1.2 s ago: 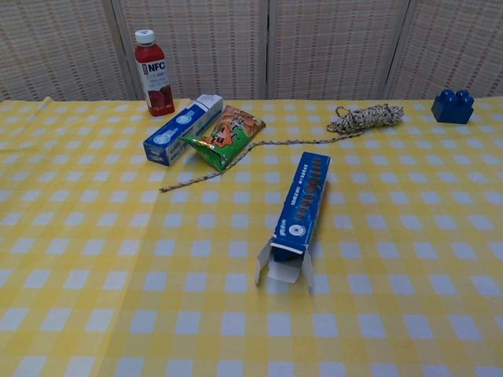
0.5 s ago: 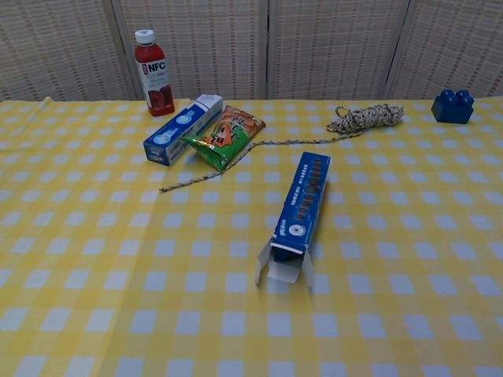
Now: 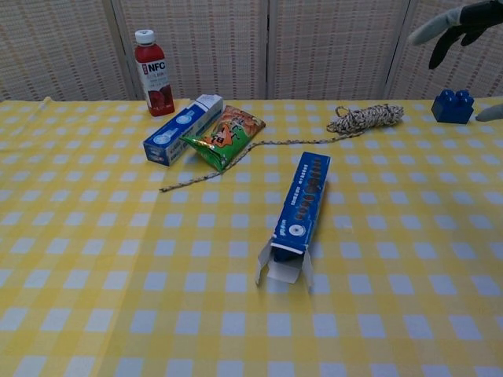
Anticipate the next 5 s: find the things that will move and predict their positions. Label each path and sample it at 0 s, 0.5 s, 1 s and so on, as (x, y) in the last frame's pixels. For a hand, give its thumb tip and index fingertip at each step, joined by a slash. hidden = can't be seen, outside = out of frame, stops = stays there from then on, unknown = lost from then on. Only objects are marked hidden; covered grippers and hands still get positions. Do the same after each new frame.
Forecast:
blue Oreo cookie box: (301, 212) (301, 212) (301, 212) (300, 211) (300, 209) (299, 195) (291, 139) (283, 51) (298, 79) (304, 159) (292, 223)
blue cookie packet: (294, 232) (294, 232) (294, 232) (294, 232) (294, 231) (294, 230) hidden (211, 189) (206, 190) stops
blue cookie packet: hidden hidden hidden hidden hidden hidden hidden (254, 141) (281, 150) stops
five-fingered robot hand: (477, 119)/(409, 41) (383, 142)/(316, 85) (340, 168)/(277, 126) (324, 182)/(266, 151) (325, 180)/(288, 161) (329, 160)/(301, 142) (331, 95)/(303, 79) (334, 4)/(310, 0) (356, 31)/(329, 0) (370, 129)/(347, 82) (427, 156)/(384, 62)

